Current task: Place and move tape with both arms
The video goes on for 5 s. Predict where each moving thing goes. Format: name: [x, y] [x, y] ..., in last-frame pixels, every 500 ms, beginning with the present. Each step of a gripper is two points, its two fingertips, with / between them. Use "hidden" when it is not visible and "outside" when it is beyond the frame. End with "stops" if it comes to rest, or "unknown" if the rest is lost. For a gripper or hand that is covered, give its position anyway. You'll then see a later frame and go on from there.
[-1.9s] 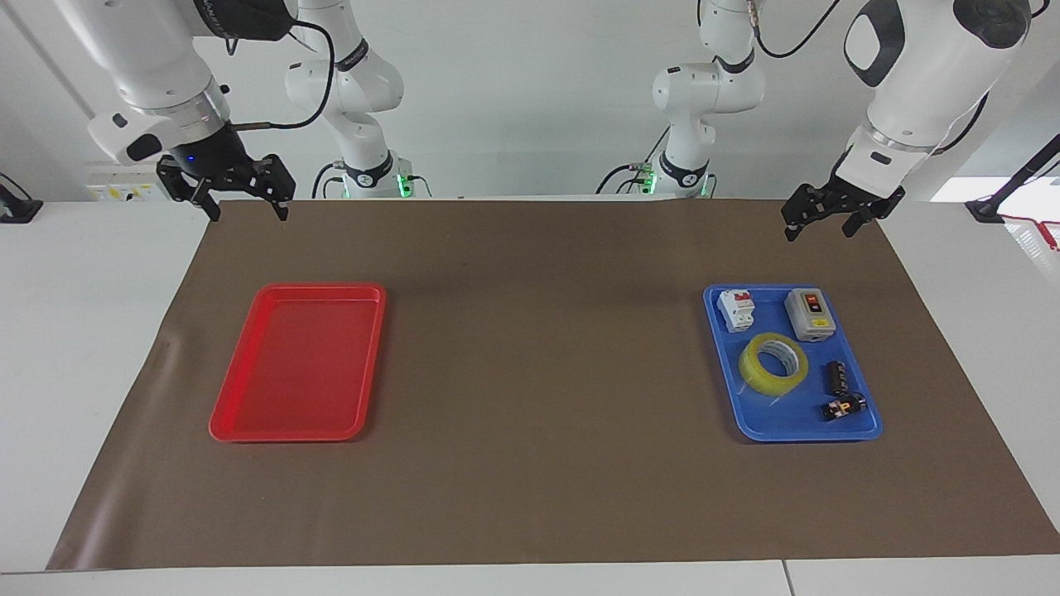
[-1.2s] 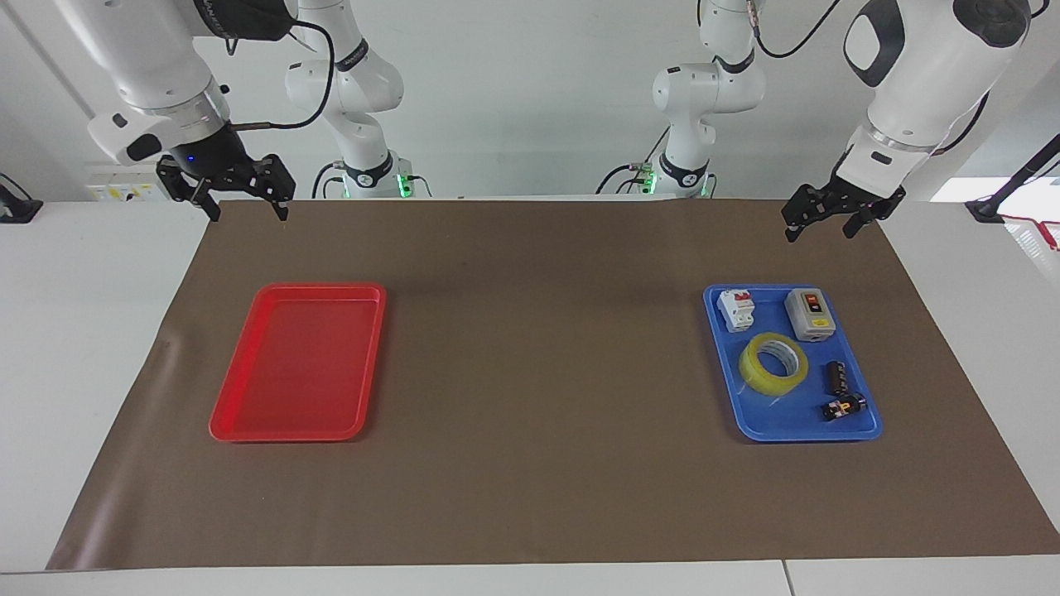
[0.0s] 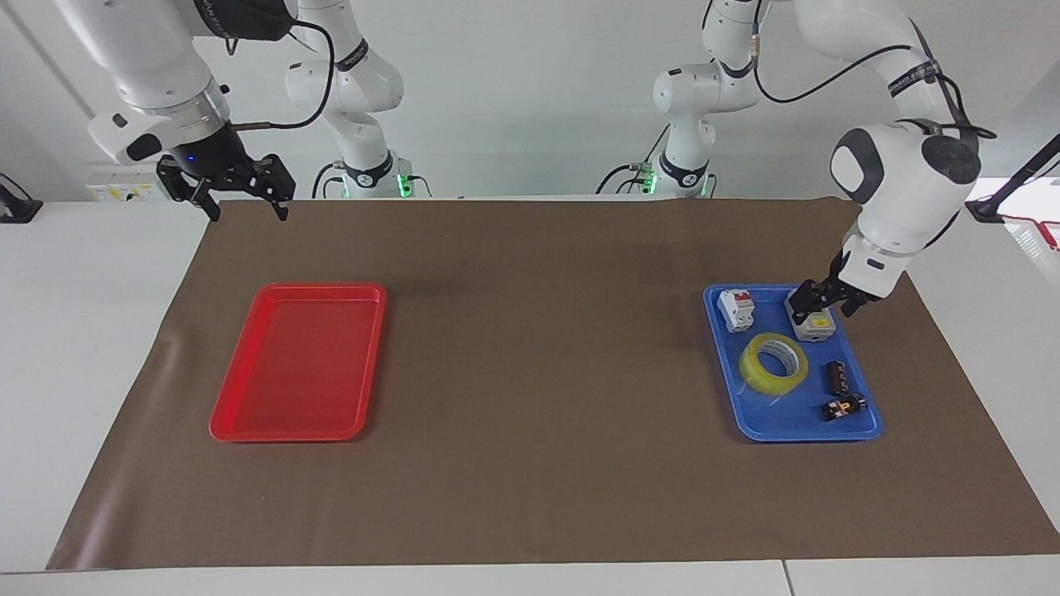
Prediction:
yellow tape roll: [773, 364] [773, 364] [773, 364] [772, 363] [712, 341] [577, 338] [550, 360] stops
robot's left gripper: [802, 321]/[847, 313] [796, 360]/[832, 352] [785, 363]/[817, 356] [788, 361]/[797, 359] [750, 337]/[760, 334] [586, 332]/[596, 328] [559, 359]/[567, 355] [575, 357]/[606, 340] [722, 294]/[768, 278] [775, 246]/[826, 240] [767, 235]/[817, 230]
robot's right gripper: [218, 215]/[281, 215] [218, 215]/[281, 215] [218, 215]/[281, 215] [218, 215]/[281, 215] [218, 215]/[281, 215] [218, 215]/[281, 215] [218, 215]/[281, 215] [217, 216]/[281, 215] [253, 221]/[317, 217] [412, 286]/[467, 279] [487, 336]/[535, 328]

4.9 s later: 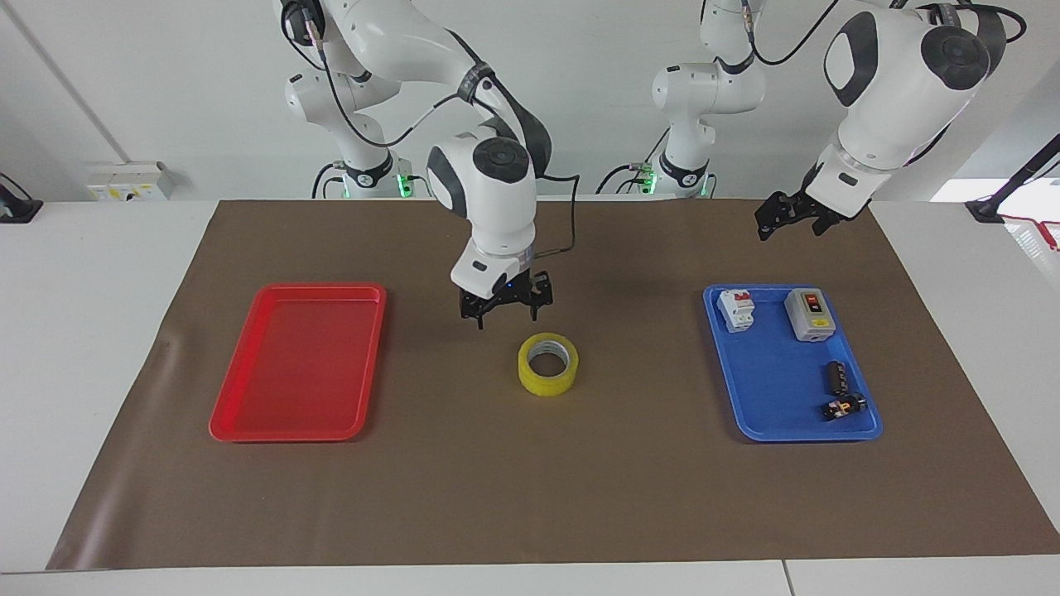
yellow tape roll: [548, 364] [548, 364] [529, 355] [489, 343] [355, 335] [311, 345] stops
robot's right gripper: [482, 326]/[531, 318] [494, 364]/[538, 355] [508, 369]/[525, 365] [459, 351]/[470, 350] [314, 355]/[326, 351] [278, 363]/[289, 358] [278, 357]/[289, 352] [279, 354]/[293, 348] [239, 335]/[292, 321] [211, 238]/[274, 239] [194, 207]/[257, 208]

